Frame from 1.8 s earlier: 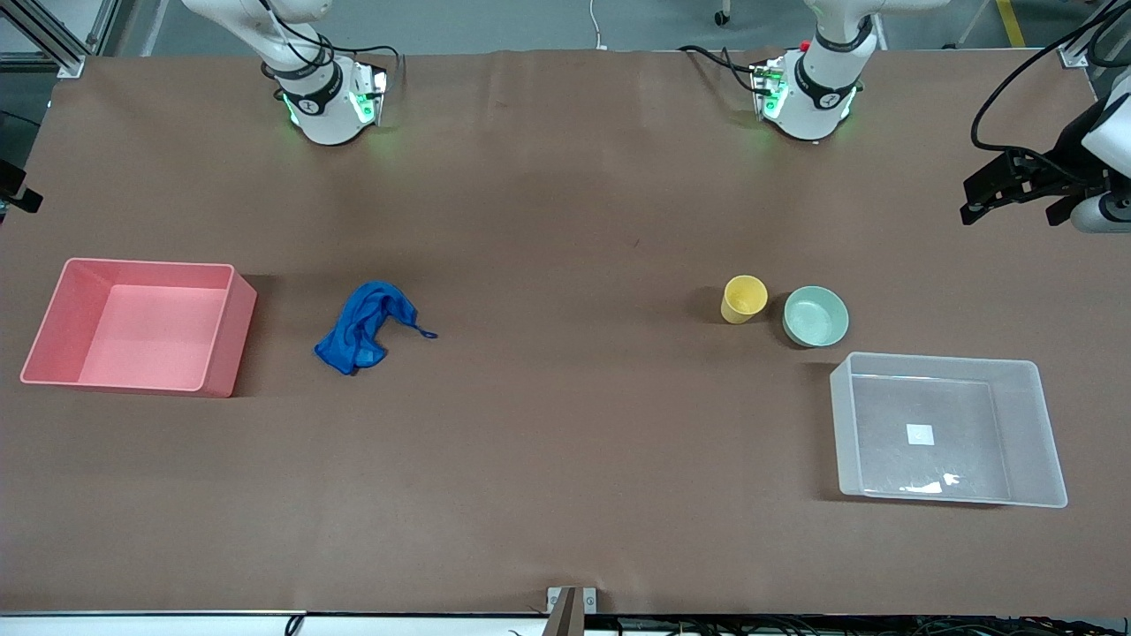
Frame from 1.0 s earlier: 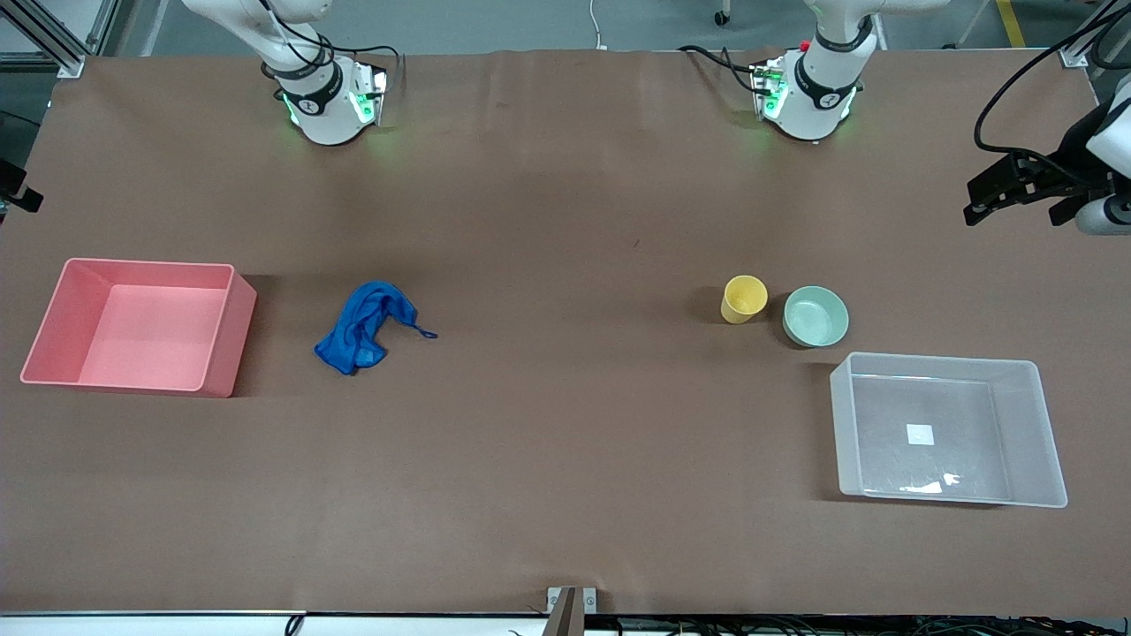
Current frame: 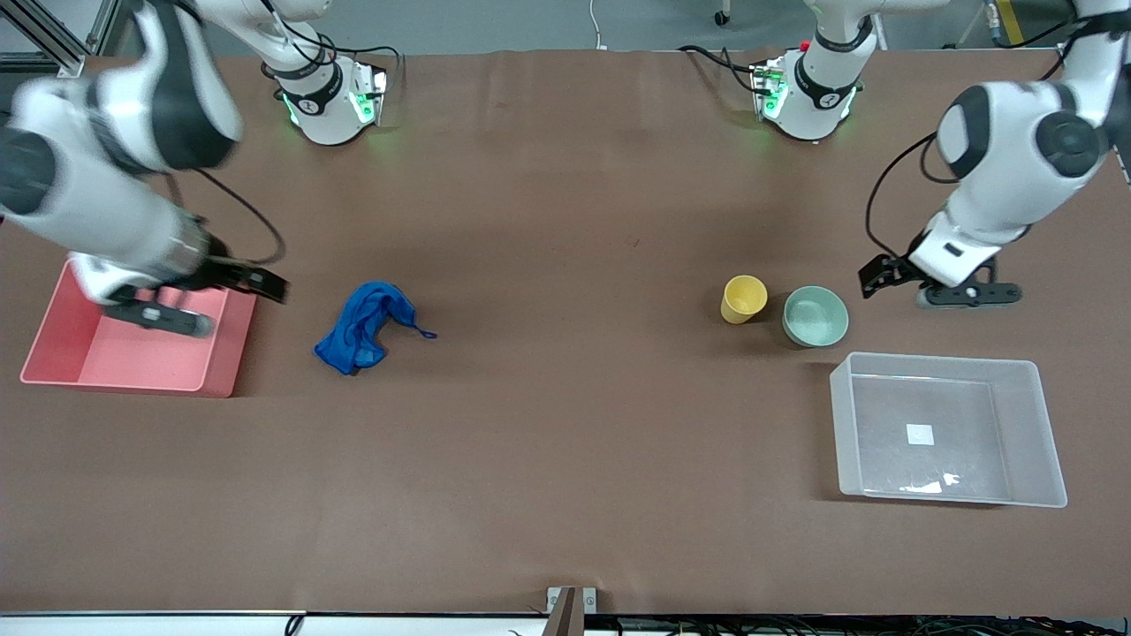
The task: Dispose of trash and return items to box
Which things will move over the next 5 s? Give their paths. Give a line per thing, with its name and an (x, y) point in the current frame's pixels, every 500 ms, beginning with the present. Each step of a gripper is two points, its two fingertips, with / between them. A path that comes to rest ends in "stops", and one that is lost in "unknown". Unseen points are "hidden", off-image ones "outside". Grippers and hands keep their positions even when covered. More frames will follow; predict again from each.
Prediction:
blue cloth: (368, 327) (368, 327) (368, 327) (369, 328) (301, 318) (138, 302) (126, 309) (170, 323) (182, 328) stops
mint green bowl: (815, 316) (815, 316) (815, 316) (823, 316) (862, 319) (900, 391) (909, 431) (899, 428) stops
robot's left gripper: (867, 294)/(920, 292) (831, 320)/(876, 319) (827, 329)/(856, 327) (846, 327)/(848, 327) (888, 306)/(890, 306) (945, 395)/(946, 394) (942, 436)/(944, 436) (918, 423)/(921, 422) (925, 414)/(963, 411) (891, 332)/(952, 335) (803, 293)/(858, 298)
robot's right gripper: (225, 284)/(280, 296) (317, 321)/(360, 330) (331, 333)/(372, 339) (343, 333)/(355, 336) (289, 324)/(298, 326) (87, 299)/(100, 301) (75, 320)/(85, 320) (146, 322)/(161, 322) (96, 316)/(150, 318) (33, 265)/(96, 274) outside/(61, 216)

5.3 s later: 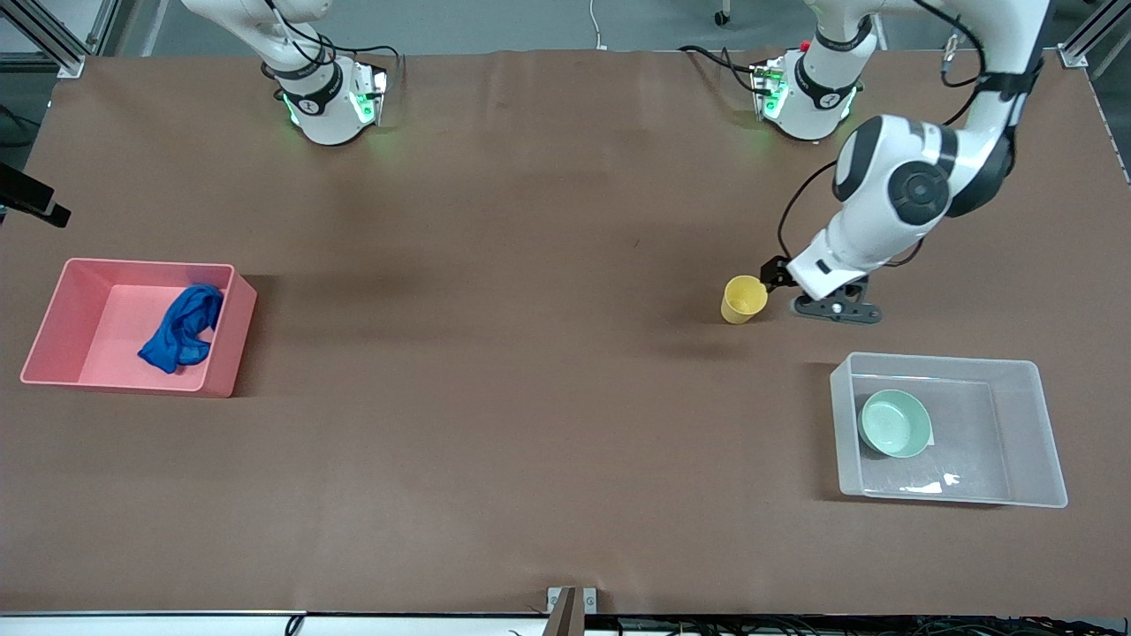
yellow cup: (744, 299) (744, 299) (739, 302) (815, 340) (894, 379) (928, 404) (919, 410) (912, 412) stops
robot's left gripper: (769, 288)/(819, 295) (743, 291)/(780, 298) (751, 306)/(755, 307) (788, 305)/(790, 305) (928, 366)/(930, 366) (949, 416)/(951, 416) (932, 413)/(935, 414) (926, 417)/(941, 419) (960, 402)/(1020, 409) (981, 286)/(1056, 291) (995, 200)/(1075, 203)

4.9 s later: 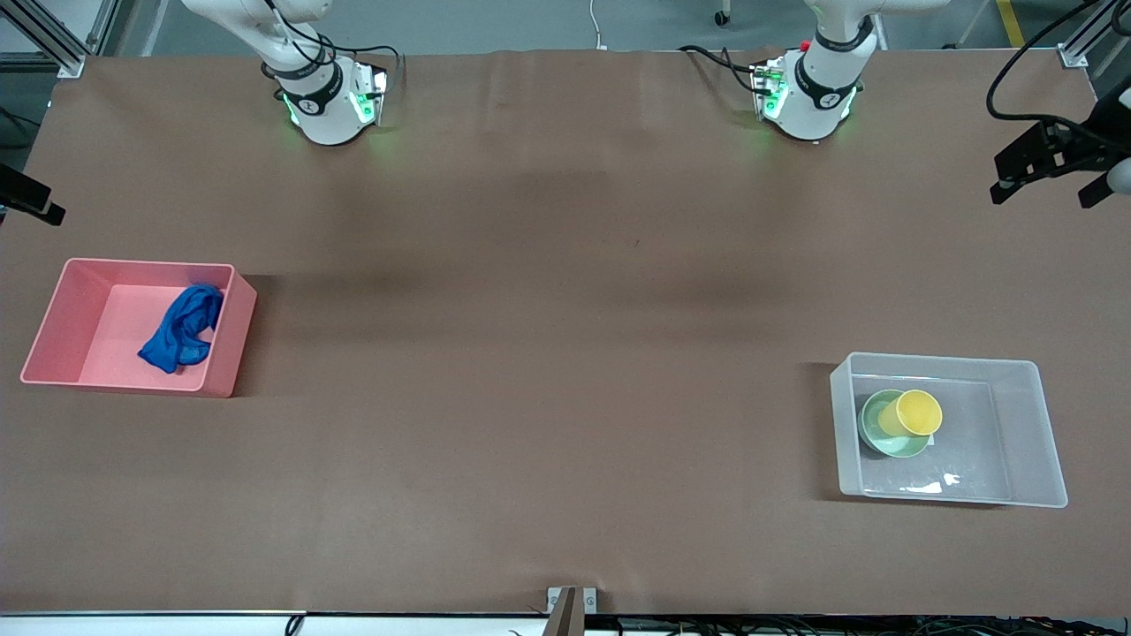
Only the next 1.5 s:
robot's left gripper: (995, 200)/(1075, 204) (985, 223)/(1066, 228) (983, 213)/(1063, 215) (985, 209)/(1065, 211)

